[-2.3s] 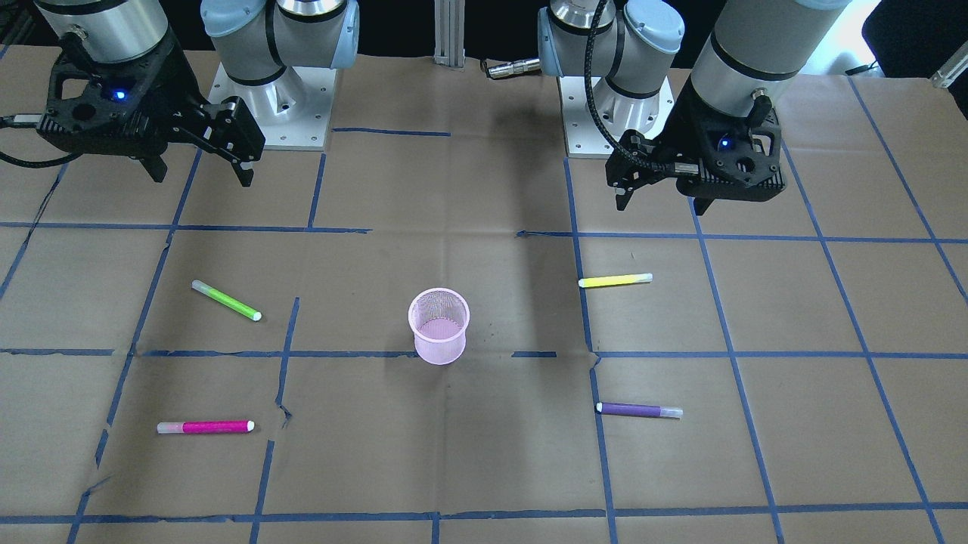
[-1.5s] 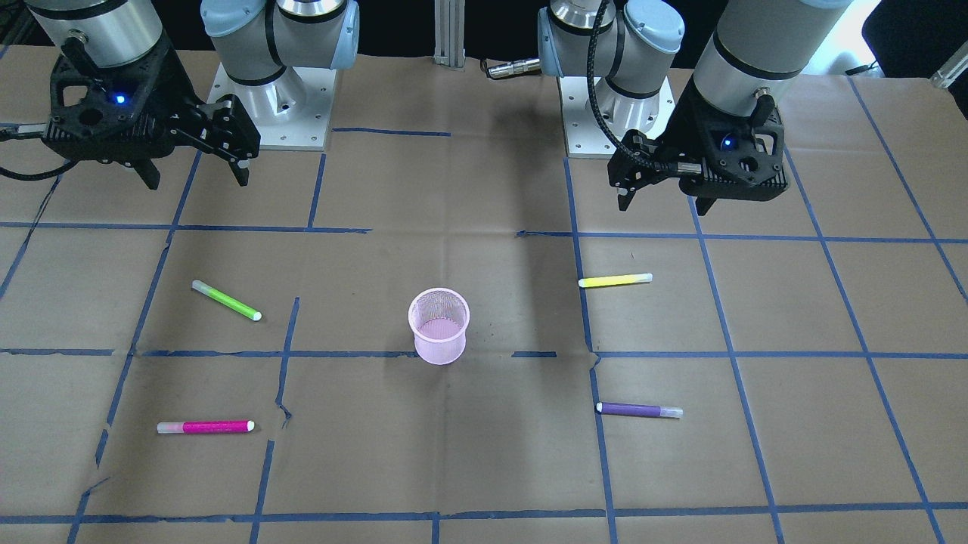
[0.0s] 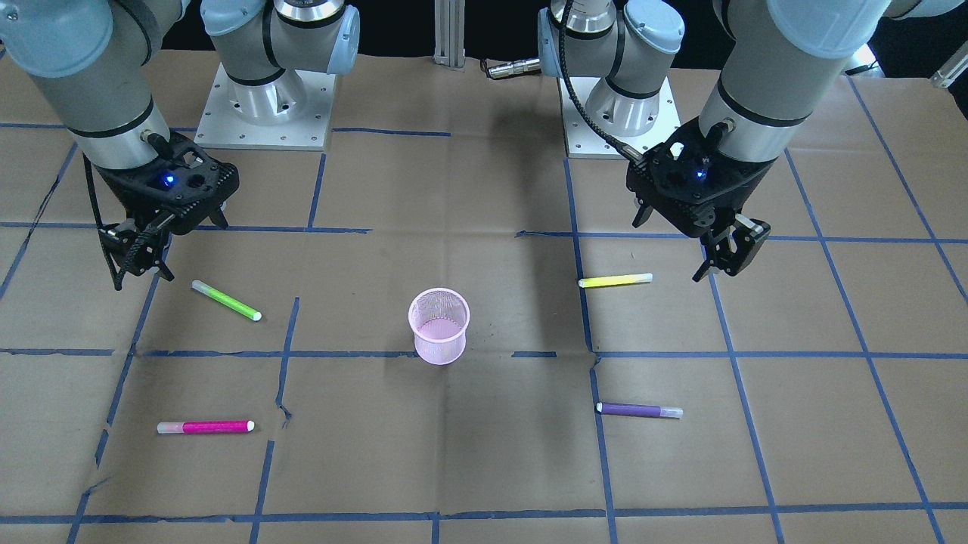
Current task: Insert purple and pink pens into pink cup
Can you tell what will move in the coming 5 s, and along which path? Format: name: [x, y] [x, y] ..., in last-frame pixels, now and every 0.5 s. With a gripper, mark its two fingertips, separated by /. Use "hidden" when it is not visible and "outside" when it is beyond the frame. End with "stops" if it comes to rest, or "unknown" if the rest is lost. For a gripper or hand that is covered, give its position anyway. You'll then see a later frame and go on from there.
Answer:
pink pen: [206, 428] [206, 428] [206, 428] [206, 428] [206, 428] [206, 428] [206, 426] [207, 424] [207, 422] [218, 423] [260, 395]
robot's left gripper: [692, 280]/[643, 228] [673, 312]/[648, 254] [690, 339]/[669, 278] [697, 381]/[681, 321] [667, 429]/[655, 372] [660, 437]/[649, 380] [642, 438]/[632, 383] [638, 433]/[629, 379] [637, 430]/[628, 379] [639, 430]/[632, 388] [647, 423]/[643, 401]
robot's right gripper: [221, 231]/[174, 279] [214, 296]/[180, 349] [221, 327]/[198, 383] [229, 354]/[208, 409] [234, 378]/[216, 434] [241, 387]/[225, 443] [241, 393]/[228, 441] [238, 403]/[230, 433] [235, 413]/[232, 425] [229, 417]/[226, 428] [284, 402]/[280, 413]

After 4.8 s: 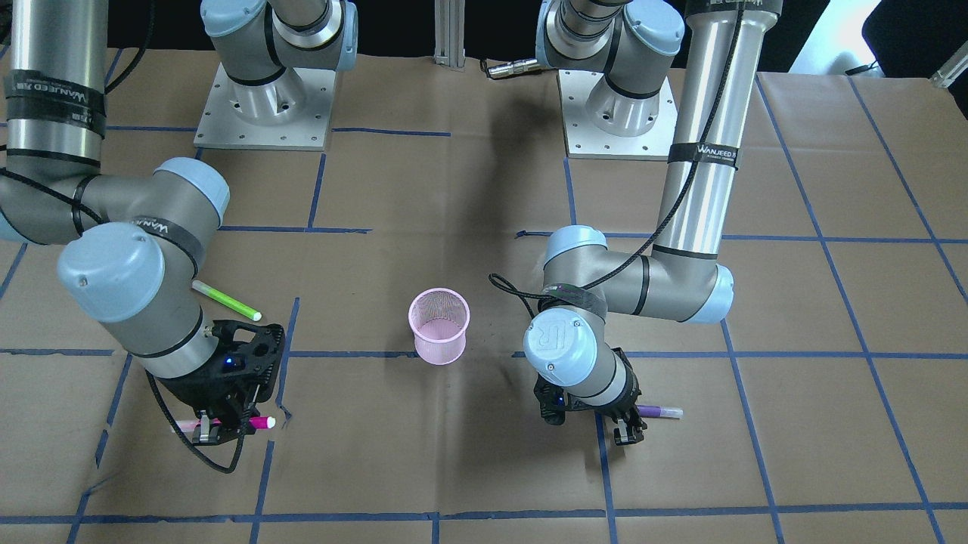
pink pen: [225, 423] [307, 357] [363, 311] [402, 281] [429, 272] [444, 275] [447, 288] [447, 303] [446, 318] stops
purple pen: [638, 410] [645, 417] [656, 418] [670, 416] [673, 369] [666, 317] [653, 276] [649, 255] [645, 234] [639, 227] [632, 231]
robot's left gripper: [642, 427]/[636, 393] [655, 425]/[653, 412] [659, 425]/[657, 415] [688, 418]/[686, 407] [691, 385]/[689, 374] [674, 315]/[671, 304] [647, 261]/[645, 250] [642, 241]/[640, 231] [650, 236]/[647, 225] stops
robot's right gripper: [251, 416]/[247, 427] [335, 359]/[330, 371] [397, 285]/[392, 295] [431, 261]/[426, 270] [457, 250]/[453, 259] [461, 263]/[458, 272] [476, 276]/[474, 285] [478, 287]/[475, 296] [477, 297]/[474, 307] [473, 289]/[461, 322] [443, 274]/[419, 321]

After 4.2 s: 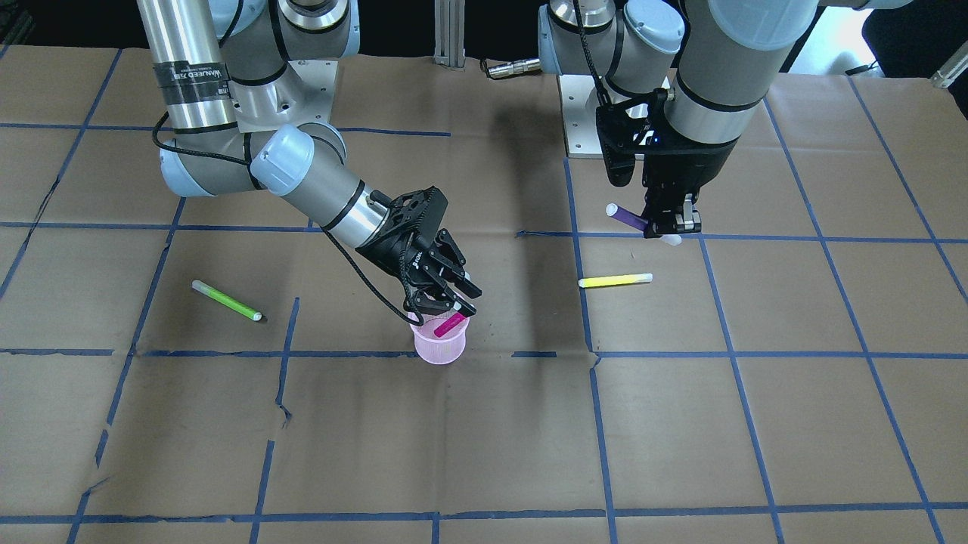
purple pen: [643, 225] [636, 229] [629, 233] [622, 237] [611, 237] [554, 244] [487, 253] [430, 263] [421, 284] [413, 305] [417, 304]
robot's left gripper: [650, 235]/[648, 224] [650, 235]/[648, 224] [645, 237]/[642, 226] [627, 246]/[624, 235] [617, 247]/[613, 236] [576, 247]/[572, 236] [490, 262]/[486, 253] [439, 272]/[436, 263] [415, 302]/[411, 292] [414, 311]/[410, 302] [421, 308]/[417, 299]
robot's right gripper: [476, 296]/[472, 311] [465, 286]/[447, 328] [408, 240]/[374, 293] [311, 188]/[248, 233] [273, 186]/[197, 198] [235, 165]/[158, 159] [240, 166]/[166, 155] [251, 170]/[177, 161] stops

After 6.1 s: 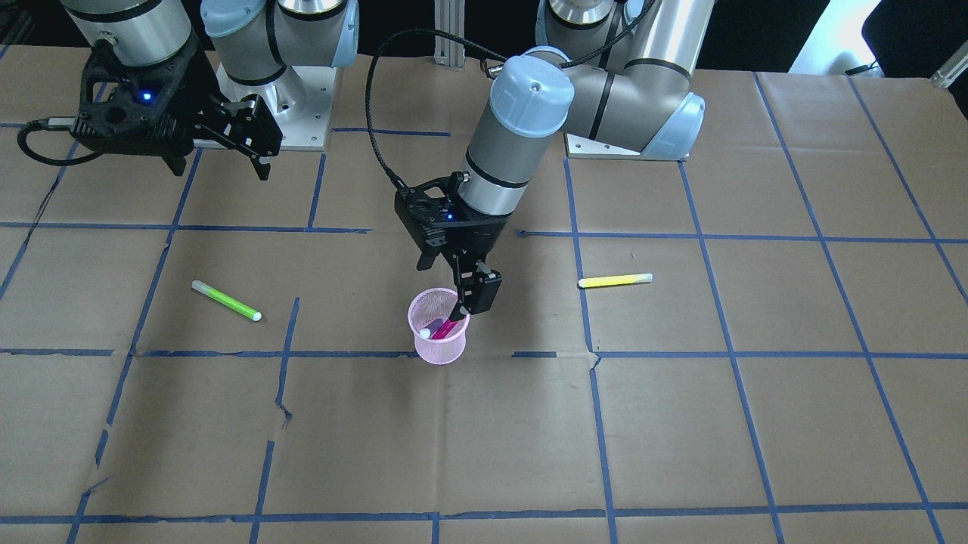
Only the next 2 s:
robot's left gripper: [453, 318]/[423, 272] [560, 281]/[512, 239] [645, 247]/[582, 224] [685, 204]/[615, 198] [678, 187]/[610, 192]

